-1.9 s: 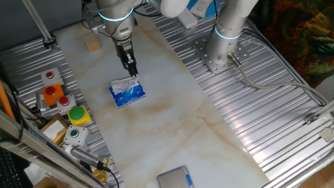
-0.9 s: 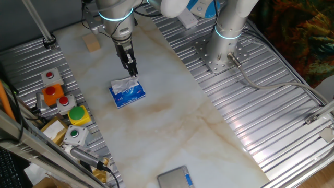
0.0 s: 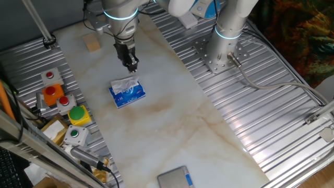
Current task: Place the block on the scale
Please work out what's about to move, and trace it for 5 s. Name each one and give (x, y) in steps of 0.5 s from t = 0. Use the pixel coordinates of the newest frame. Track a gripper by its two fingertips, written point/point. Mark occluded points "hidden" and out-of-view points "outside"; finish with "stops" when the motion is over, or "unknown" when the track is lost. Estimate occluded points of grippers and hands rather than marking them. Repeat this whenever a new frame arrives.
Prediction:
gripper: (132, 73)/(124, 63) (129, 69)/(127, 67) (127, 67)/(127, 67) (126, 66)/(126, 66) (126, 67)/(126, 67) (125, 64)/(125, 64) (112, 52)/(112, 52) (102, 39)/(102, 39) (92, 32)/(92, 32) stops

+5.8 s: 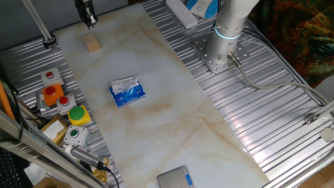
gripper: (92, 31)/(92, 31) (92, 31)/(92, 31) (93, 30)/(93, 30) (93, 30)/(93, 30) (93, 30)/(93, 30) (93, 30)/(93, 30) (99, 27)/(99, 27) (95, 27)/(95, 27) (96, 29)/(96, 29) stops

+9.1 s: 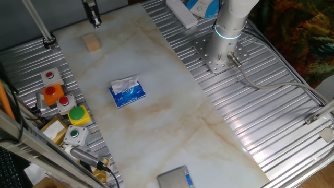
gripper: (98, 31)/(98, 31) (98, 31)/(98, 31) (98, 30)/(98, 30) (98, 31)/(98, 31) (97, 33)/(97, 33) (96, 34)/(96, 34) (96, 35)/(95, 34) (97, 37)/(95, 32) (96, 42)/(91, 31) (95, 46)/(89, 33) (94, 47)/(89, 34)

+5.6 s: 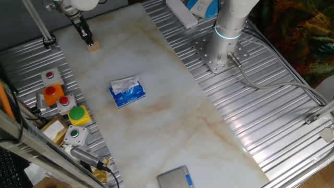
wooden block: (91, 42) (91, 42) (91, 42) (91, 42) (91, 42) (92, 40) (93, 38) (95, 36) stops
gripper: (93, 48)/(89, 37) (93, 47)/(90, 38) (93, 47)/(90, 39) (93, 46)/(90, 38) (93, 45)/(90, 37) (93, 45)/(90, 37) (95, 42)/(92, 33) (97, 40)/(95, 31) stops

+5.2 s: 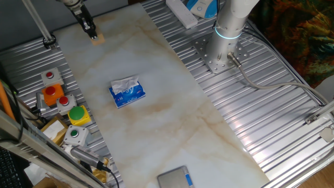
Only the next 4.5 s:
wooden block: (95, 36) (95, 36) (95, 36) (95, 36) (95, 36) (95, 36) (95, 36) (93, 39) (92, 48) (90, 56)
gripper: (97, 40)/(94, 31) (98, 39)/(93, 31) (99, 38)/(92, 32) (99, 38)/(92, 32) (99, 38)/(92, 32) (99, 39)/(93, 31) (98, 39)/(92, 31) (98, 38)/(92, 31) (94, 43)/(88, 34) (93, 60)/(88, 51)

